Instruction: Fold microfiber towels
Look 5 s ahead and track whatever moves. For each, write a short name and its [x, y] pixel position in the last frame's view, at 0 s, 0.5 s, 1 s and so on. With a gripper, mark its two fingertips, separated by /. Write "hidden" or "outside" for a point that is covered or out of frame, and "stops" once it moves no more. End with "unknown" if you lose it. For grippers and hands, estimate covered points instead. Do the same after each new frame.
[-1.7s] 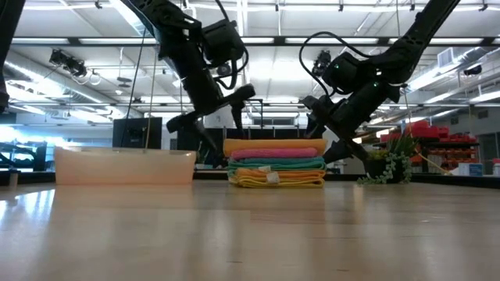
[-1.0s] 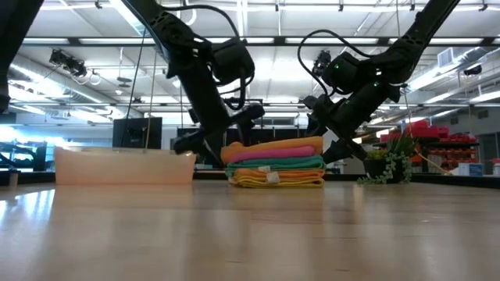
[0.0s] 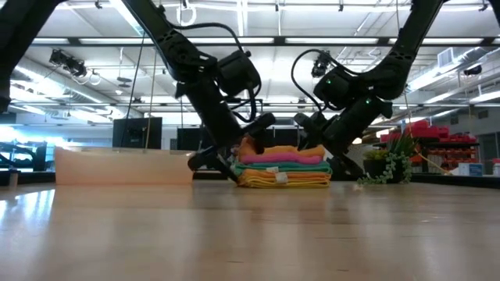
stack of folded microfiber towels: [283, 165] [281, 162] [275, 140] [237, 95] [158, 94] [138, 118] [140, 132] [148, 144] [176, 149] [173, 152] [166, 153]
translucent plastic bin: [125, 166] [125, 166] [125, 166] [125, 166] [125, 166] [125, 166] [128, 166] [134, 166] [158, 166] [165, 166] [166, 166]
robot's left gripper: [241, 186]/[267, 171] [257, 189]/[268, 181] [263, 151]/[269, 146] [234, 101]/[240, 97] [144, 90]/[152, 90] [114, 120]/[122, 119] [118, 120]/[125, 119] [121, 144]/[129, 143] [159, 153]/[165, 150] [154, 152]/[161, 150] [140, 154]/[147, 152]
robot's right gripper: [292, 172]/[311, 188] [294, 176]/[301, 182] [288, 136]/[291, 140] [251, 78]/[253, 83] [175, 79]/[178, 84] [152, 111]/[155, 115] [160, 117]/[162, 120] [170, 144]/[173, 147] [210, 150]/[214, 151] [201, 147]/[208, 150] [207, 143]/[223, 147]

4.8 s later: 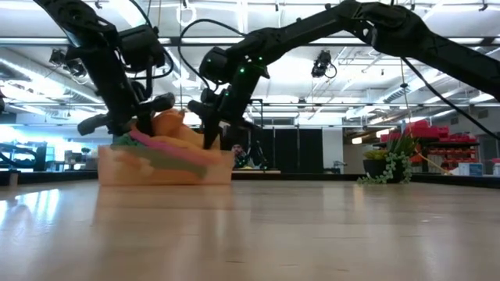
stack of folded microfiber towels: [166, 153] [165, 154] [163, 155] [159, 156] [149, 159] [141, 161] [143, 161] [152, 161] [184, 160] stops
translucent plastic bin: [166, 166] [166, 166] [167, 166] [164, 166] [156, 166] [151, 166] [155, 167] [165, 167] [197, 167] stops
robot's left gripper: [146, 151]/[153, 149] [138, 155]/[147, 152] [127, 139]/[153, 128] [130, 91]/[151, 79] [162, 125]/[163, 125] [139, 147]/[139, 147] [131, 152]/[131, 152] [158, 165]/[159, 165] [194, 138]/[196, 137] [178, 124]/[178, 124] [172, 145]/[172, 145]
robot's right gripper: [207, 149]/[221, 153] [212, 115]/[227, 121] [234, 75]/[248, 82] [242, 87]/[254, 92] [227, 149]/[228, 149] [208, 134]/[208, 134] [218, 148]/[218, 148] [254, 101]/[254, 101] [307, 81]/[307, 81] [244, 106]/[244, 106] [224, 142]/[224, 142]

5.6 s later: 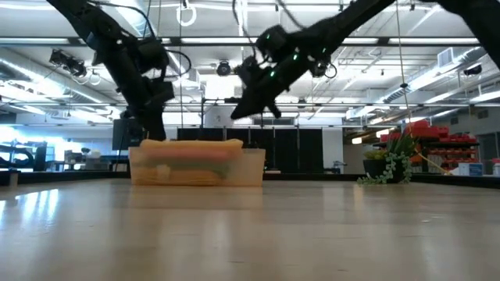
robot's left gripper: [165, 142]/[166, 142] [165, 72]/[165, 72] [135, 41]/[135, 40] [131, 66]/[131, 66] [124, 66]/[124, 66] [125, 66]/[123, 62] stops
robot's right gripper: [231, 120]/[231, 120] [268, 61]/[268, 61] [329, 56]/[329, 56] [356, 77]/[355, 78] [365, 91]/[365, 92] [368, 98]/[368, 99] stops

